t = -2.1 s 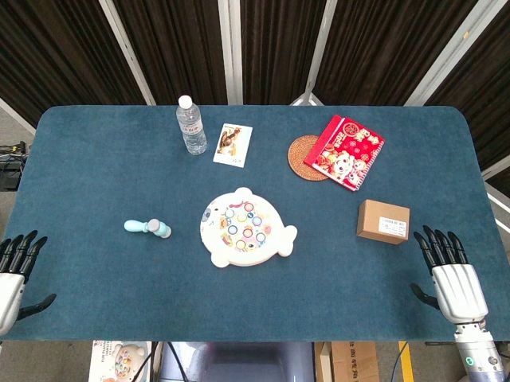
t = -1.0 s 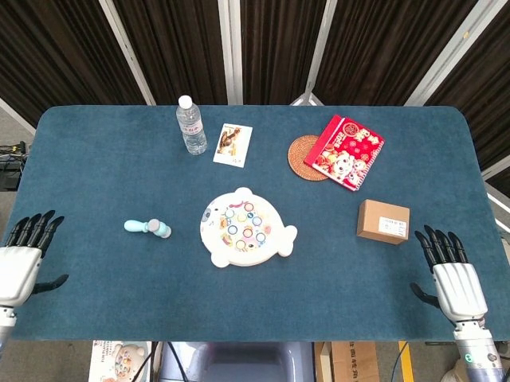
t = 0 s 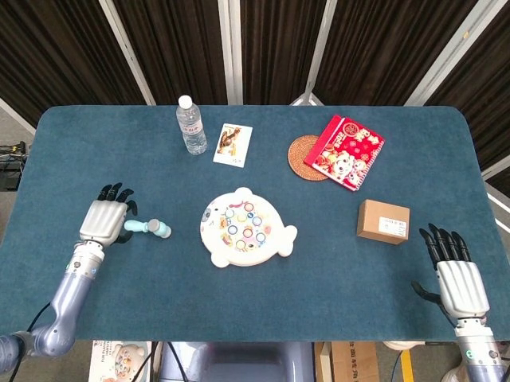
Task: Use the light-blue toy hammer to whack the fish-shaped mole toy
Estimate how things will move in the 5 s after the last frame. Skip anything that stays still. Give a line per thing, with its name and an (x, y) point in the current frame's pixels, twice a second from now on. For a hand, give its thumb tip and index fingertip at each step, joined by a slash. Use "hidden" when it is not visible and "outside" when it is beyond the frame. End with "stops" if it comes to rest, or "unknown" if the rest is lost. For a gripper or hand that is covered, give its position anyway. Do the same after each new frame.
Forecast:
light-blue toy hammer: (149, 228) (149, 228) (149, 228) (149, 228) (149, 228) (149, 224) (154, 215) (171, 203) (198, 194) (215, 197) (220, 203)
left robot hand: (131, 233)/(135, 213) (143, 233)/(147, 217) (148, 233)/(151, 219) (151, 233)/(154, 219) (152, 233)/(155, 220) (152, 229)/(156, 215) (159, 222)/(161, 206) (176, 210)/(179, 193) (201, 202)/(206, 184) (216, 206)/(223, 187) (221, 211)/(229, 191)

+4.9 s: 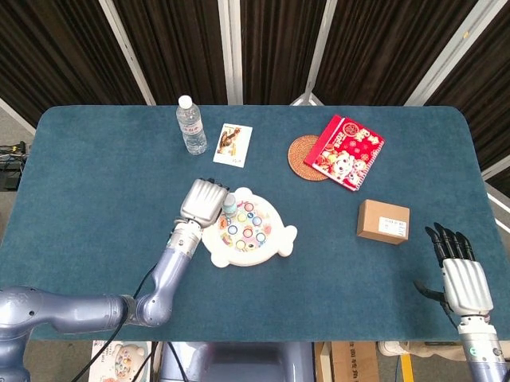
light-blue toy hammer: (220, 202) (221, 204) (230, 204) (233, 206) (233, 206) (224, 200) (190, 205) (150, 216) (148, 220) (150, 223) (150, 224)
left robot hand: (221, 211)/(229, 191) (221, 212)/(230, 193) (231, 214)/(240, 193) (234, 216)/(242, 195) (234, 216)/(242, 195) (226, 209)/(233, 189) (193, 212)/(197, 194) (153, 222)/(156, 205) (151, 227)/(155, 211) (154, 229)/(158, 213) (154, 231)/(157, 215)

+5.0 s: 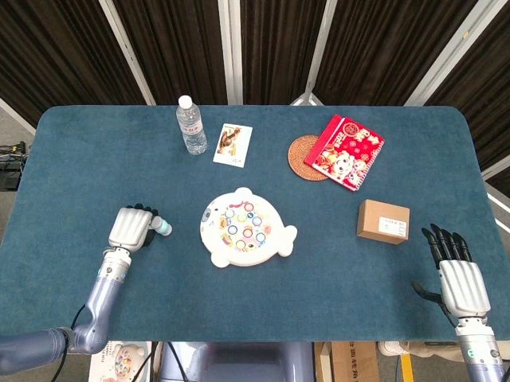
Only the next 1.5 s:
left robot hand: (154, 231)/(157, 215) (151, 237)/(154, 216) (145, 238)/(149, 205) (123, 250)/(127, 200)

